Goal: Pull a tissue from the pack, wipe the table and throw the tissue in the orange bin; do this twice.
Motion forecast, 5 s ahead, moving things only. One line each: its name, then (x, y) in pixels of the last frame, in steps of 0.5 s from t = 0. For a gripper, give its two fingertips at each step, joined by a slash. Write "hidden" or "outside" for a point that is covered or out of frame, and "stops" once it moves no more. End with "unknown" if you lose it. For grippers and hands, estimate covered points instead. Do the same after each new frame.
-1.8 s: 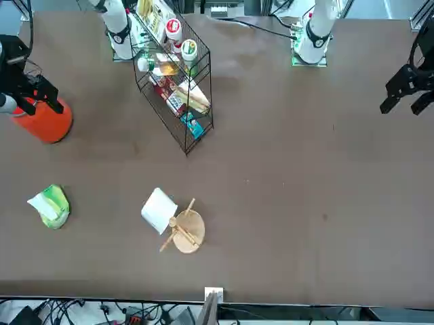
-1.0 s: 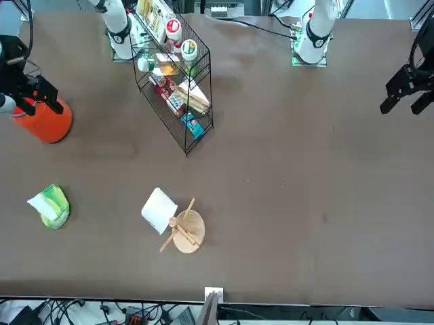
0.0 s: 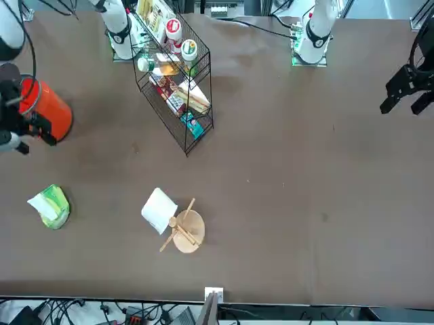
left gripper: (54, 144)/(26, 152) (49, 164)/(24, 178) (46, 182)/(23, 201) (45, 192)/(26, 212) (50, 199)/(33, 218) (47, 203)/(31, 222) (48, 204)/(34, 221) (49, 203)/(38, 217) (49, 202)/(41, 212) (47, 201)/(42, 208) (38, 191)/(35, 195)

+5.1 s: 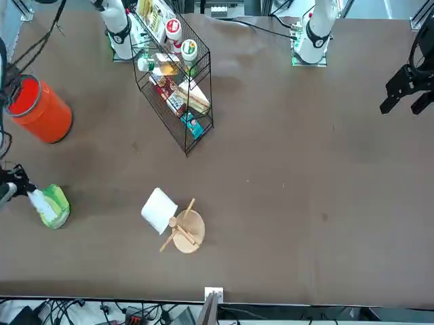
white tissue: (41, 201) (43, 175) (72, 160) (99, 154) (119, 148) (132, 145) (134, 143) stops
left gripper: (35, 188)/(33, 191) (44, 166)/(43, 169) (77, 153)/(76, 155) (102, 150)/(102, 153) (120, 145)/(120, 148) (130, 143)/(129, 146) (131, 142)/(130, 145) (131, 138)/(130, 142) (133, 140)/(132, 143) (136, 145)/(134, 148) (140, 149)/(139, 152)

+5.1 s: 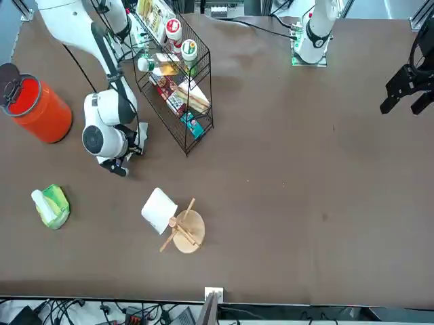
left gripper: (141, 150)/(140, 152) (143, 151)/(142, 153) (145, 151)/(144, 154) (146, 150)/(145, 153) (146, 148)/(145, 150) (146, 145)/(145, 148) (146, 146)/(144, 148) (145, 150)/(144, 152) (140, 151)/(138, 154) (136, 151)/(134, 154) (132, 151)/(130, 154)

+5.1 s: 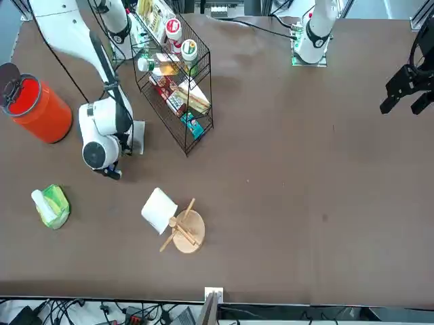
white tissue: (134, 137) (129, 136) (122, 134) (116, 132) (97, 124) (58, 107) (25, 91) (13, 80) (13, 79) (19, 90) (22, 100)
left gripper: (132, 151)/(130, 154) (125, 149)/(123, 152) (119, 146)/(117, 149) (113, 144)/(111, 146) (89, 127)/(87, 131) (48, 105)/(46, 109) (13, 86)/(12, 89) (0, 75)/(0, 79) (0, 75)/(0, 79) (9, 88)/(7, 91) (18, 92)/(11, 101)

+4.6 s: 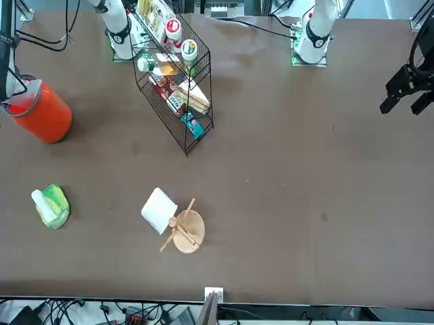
left gripper: (12, 91)/(10, 94) (20, 92)/(11, 104) (20, 88)/(5, 105) (25, 112)/(14, 128) (30, 137)/(23, 150) (35, 158)/(31, 171) (44, 171)/(37, 187) (52, 184)/(43, 202) (54, 188)/(46, 204) (54, 189)/(48, 201) (53, 190)/(49, 198)

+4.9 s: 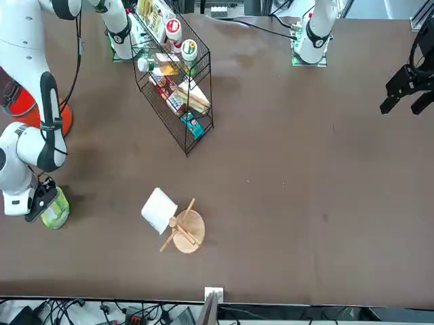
white tissue: (46, 206) (45, 203) (44, 200) (57, 186) (82, 160) (108, 145) (118, 144) (127, 144) (131, 146) (135, 148) (134, 148)
left gripper: (54, 190)/(50, 199) (50, 188)/(46, 194) (45, 185)/(42, 189) (57, 172)/(55, 175) (87, 150)/(84, 154) (111, 139)/(108, 142) (121, 138)/(118, 142) (129, 139)/(126, 142) (133, 140)/(130, 143) (136, 142)/(134, 145) (138, 141)/(135, 144)

